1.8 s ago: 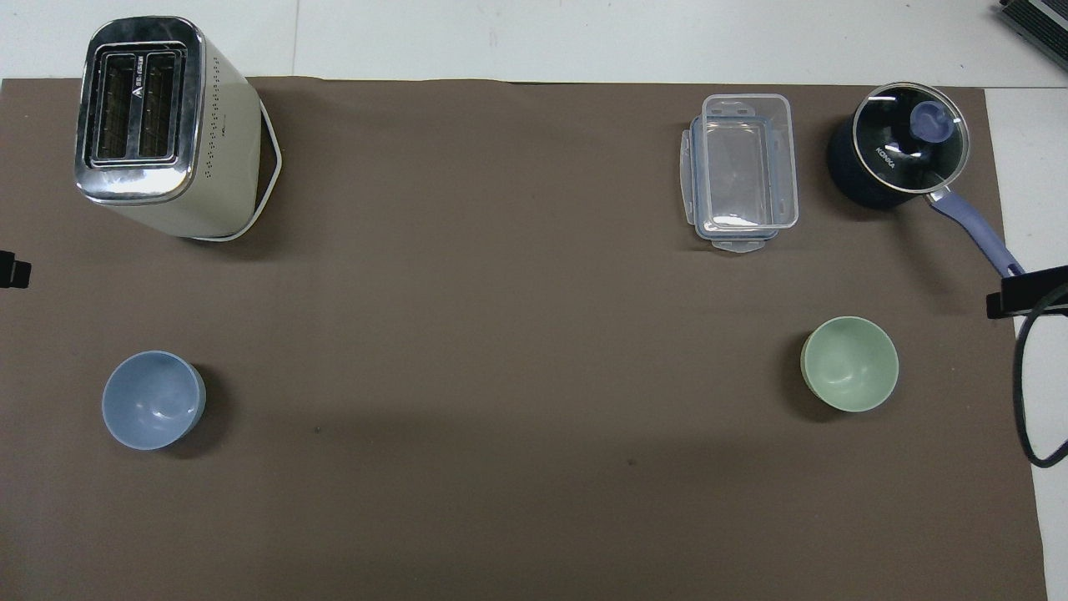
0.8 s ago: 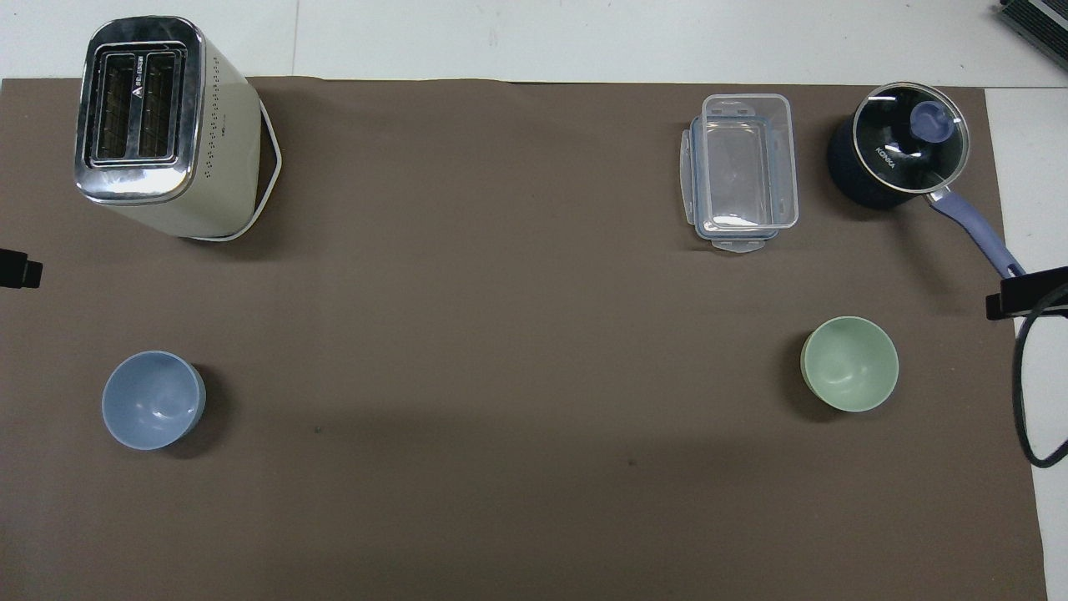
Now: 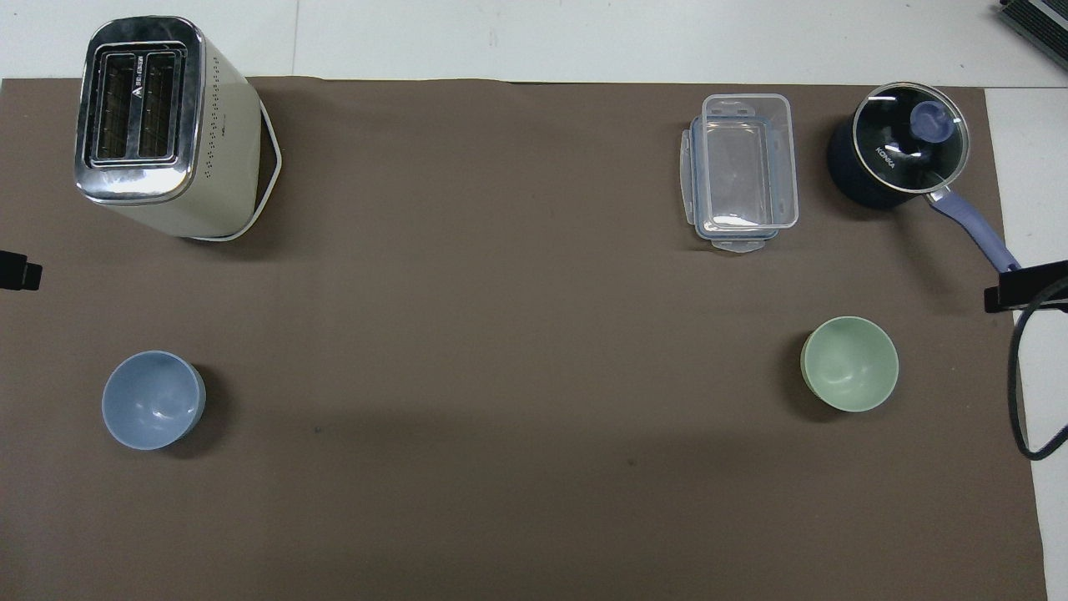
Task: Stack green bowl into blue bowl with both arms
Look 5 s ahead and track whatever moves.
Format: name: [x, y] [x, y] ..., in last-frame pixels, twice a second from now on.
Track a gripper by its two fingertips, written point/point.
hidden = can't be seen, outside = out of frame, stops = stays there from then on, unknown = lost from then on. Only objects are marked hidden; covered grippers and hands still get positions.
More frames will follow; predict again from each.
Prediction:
robot's left gripper: [27, 274]/outside [27, 274]/outside [27, 274]/outside [29, 275]/outside [26, 279]/outside [4, 331]/outside [68, 379]/outside [116, 400]/[53, 394] [126, 400]/[77, 398] [122, 400]/[106, 399] [114, 399]/[111, 399]
robot's right gripper: outside/[994, 300] outside/[994, 300] outside/[995, 302] outside/[995, 302] outside/[994, 303] outside/[993, 304] outside/[994, 304] outside/[994, 305] outside/[992, 306] outside/[996, 308] [1049, 307]/[960, 304]

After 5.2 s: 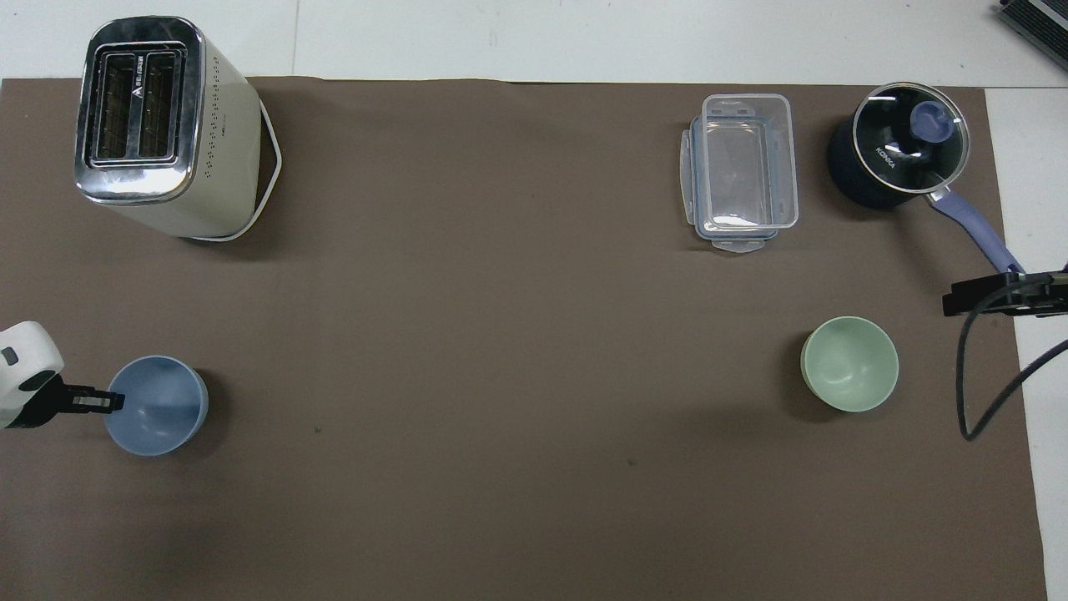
blue bowl: [157, 406] [152, 406] [165, 407] [331, 391] [473, 399] [534, 406] [530, 410] stops
green bowl: [849, 364] [849, 364] [849, 364] [849, 364] [849, 364] [848, 347] [862, 319] [877, 302] [811, 299] [672, 328] [574, 375]
robot's left gripper: [114, 399]/[111, 399] [109, 399]/[106, 399] [121, 397]/[118, 397] [287, 386]/[284, 386] [455, 389]/[452, 389] [493, 405]/[490, 405] [489, 409]/[484, 409] [507, 397]/[455, 398] [422, 345]/[355, 338] [233, 291]/[150, 274] [83, 268]/outside
robot's right gripper: [1038, 305]/[951, 305] [981, 305]/[906, 306] [943, 323]/[878, 325] [921, 340]/[863, 341] [909, 343]/[856, 342] [882, 342]/[874, 342] [903, 312]/[900, 312] [938, 295]/[935, 295] [866, 280]/[862, 281] [735, 307]/[732, 308] [605, 373]/[602, 373]

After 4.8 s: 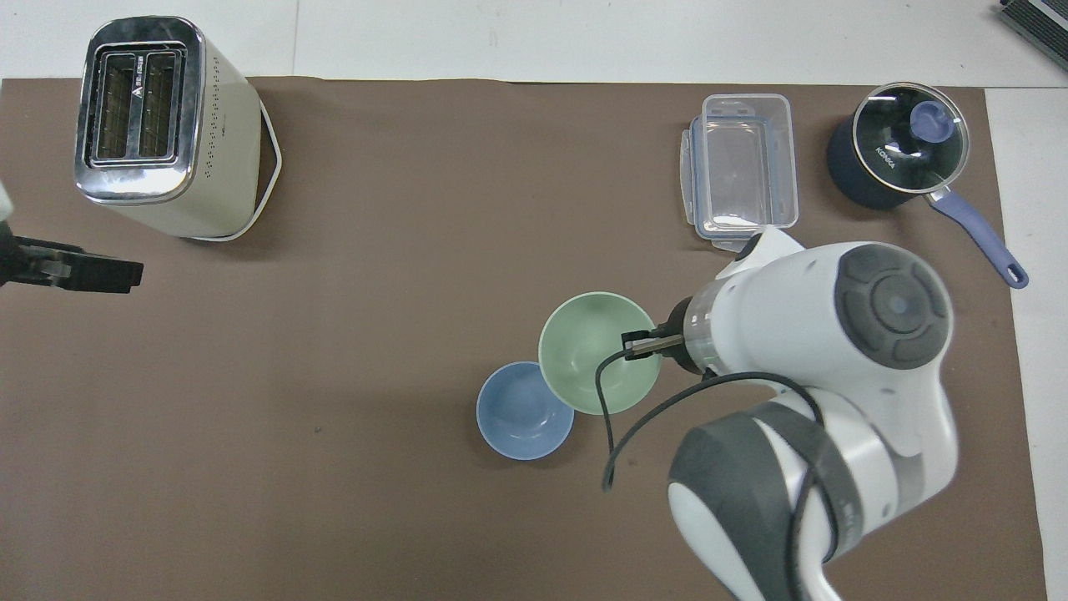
green bowl: [599, 352] [549, 397] [528, 407] stops
robot's left gripper: [128, 269]/[35, 251] [83, 264]/outside [74, 282]/outside [73, 294]/outside [55, 295]/outside stops
robot's right gripper: [653, 342]/[649, 343] [602, 384]/[599, 384] [572, 394]/[568, 395] [571, 399]/[568, 400] [569, 395]/[566, 396] [570, 397]/[567, 398] [572, 397]/[566, 399] [583, 390]/[552, 399] [630, 350]/[567, 361] [740, 329]/[669, 330] [880, 299]/[801, 295]

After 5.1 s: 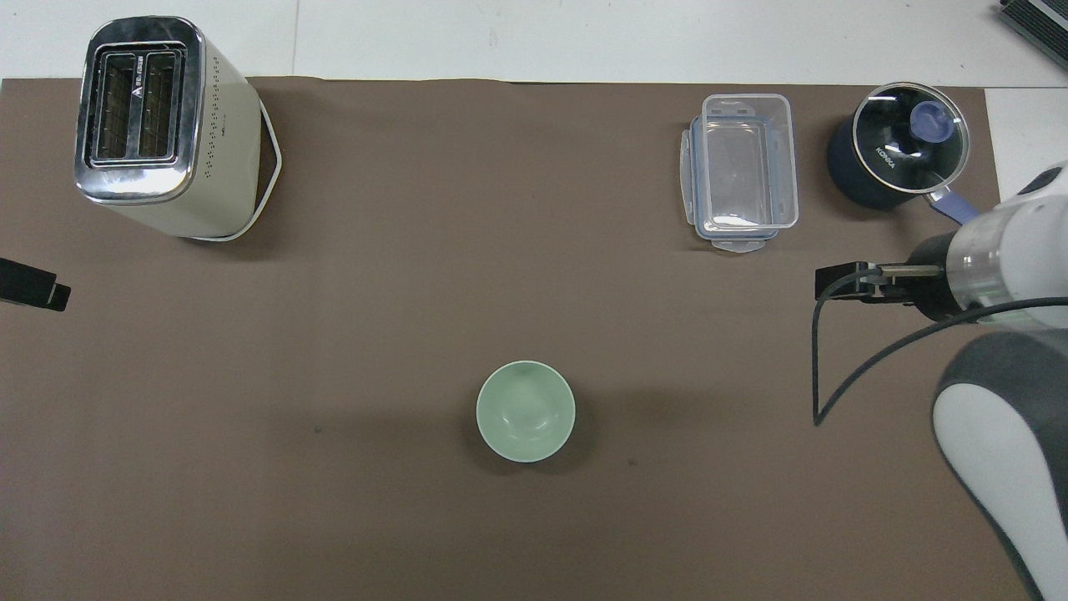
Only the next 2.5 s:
robot's right gripper: [905, 294]/[823, 289] [1030, 284]/[938, 274] outside/[983, 297] stops

